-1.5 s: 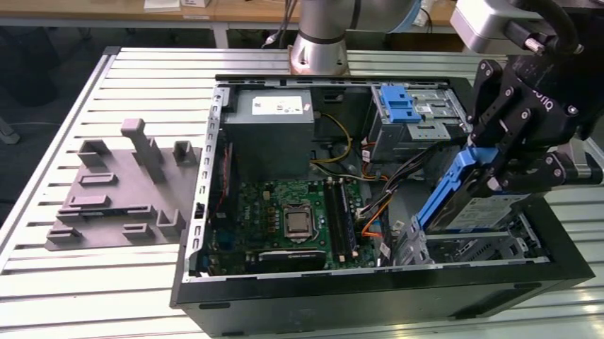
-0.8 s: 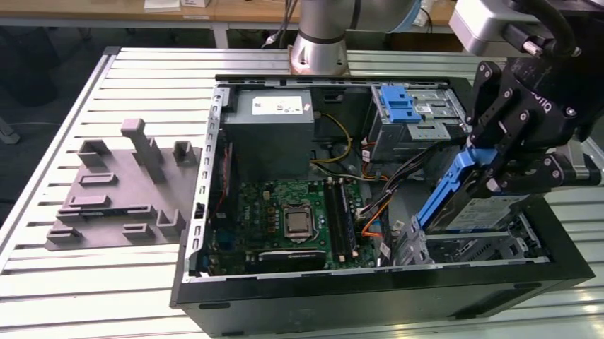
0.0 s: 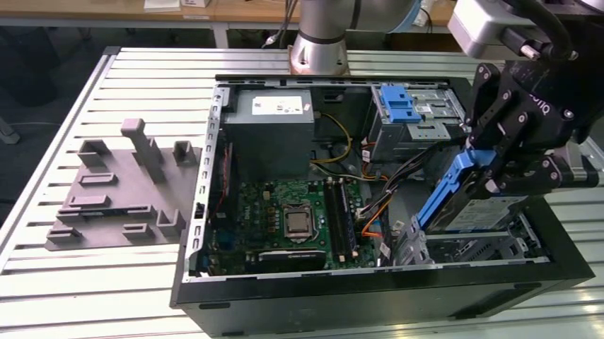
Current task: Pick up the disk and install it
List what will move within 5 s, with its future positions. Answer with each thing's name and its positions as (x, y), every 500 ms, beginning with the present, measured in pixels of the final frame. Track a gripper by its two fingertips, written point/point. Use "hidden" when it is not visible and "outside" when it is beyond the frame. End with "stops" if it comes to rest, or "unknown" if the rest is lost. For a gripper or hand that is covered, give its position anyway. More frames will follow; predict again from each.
hard disk in blue caddy: (488, 192) (487, 193) (486, 194) (486, 196) (485, 197) (484, 197) (484, 198) (483, 199) (482, 201) (480, 202) (478, 204)
gripper: (467, 171)/(477, 193) (466, 172)/(477, 193) (466, 172)/(476, 194) (465, 173)/(475, 195) (464, 174)/(474, 196) (463, 176)/(473, 197) (463, 176)/(473, 198) (462, 177)/(472, 198) (461, 178)/(471, 200) (460, 181)/(469, 202) (458, 183)/(467, 204)

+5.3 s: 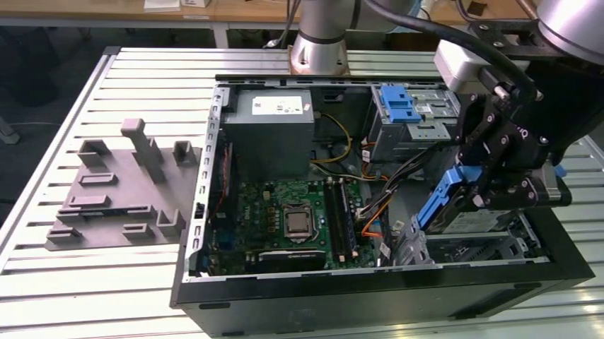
hard disk in blue caddy: (478, 205) (476, 208) (474, 210) (472, 212) (471, 214) (469, 216) (467, 218) (462, 225) (448, 240) stops
gripper: (457, 184)/(466, 205) (456, 186)/(465, 207) (453, 189)/(462, 210) (452, 191)/(460, 212) (450, 193)/(458, 214) (447, 195)/(455, 216) (445, 198)/(453, 218) (444, 199)/(451, 219) (442, 193)/(454, 224) stops

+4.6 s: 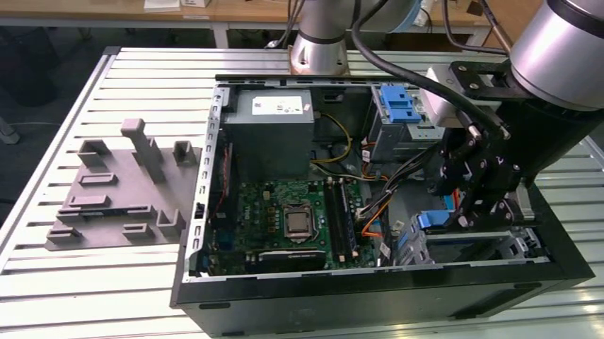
gripper: (442, 194)/(454, 224) (440, 197)/(451, 226) (441, 206)/(447, 222) (444, 214)/(444, 214) stops

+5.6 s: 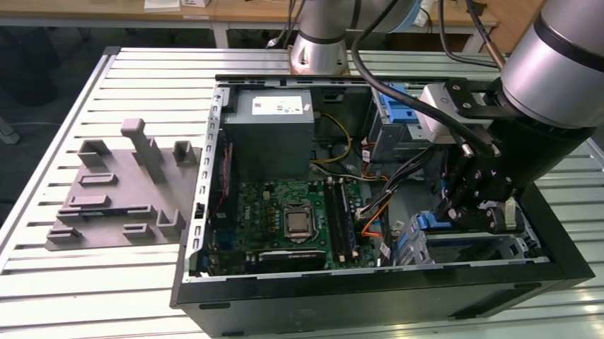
gripper: (444, 216)/(444, 216) (444, 216)/(444, 216) (445, 216)/(445, 216) (450, 216)/(450, 216) (461, 215)/(461, 216) (469, 214)/(469, 215) (472, 212)/(472, 212) (476, 209)/(476, 210) (484, 207)/(484, 207) (485, 202)/(485, 203) (488, 195)/(488, 195)

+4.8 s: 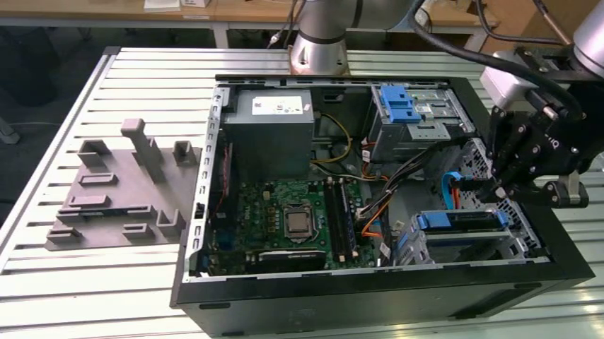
gripper: (487, 198)/(487, 198) (489, 193)/(489, 193) (489, 190)/(489, 190) (491, 187)/(491, 187) (495, 186)/(495, 186) (496, 186)/(496, 186) (494, 185)/(495, 185) (491, 183)/(491, 183) (485, 178)/(488, 183) (482, 177)/(485, 183) (480, 174)/(485, 184)

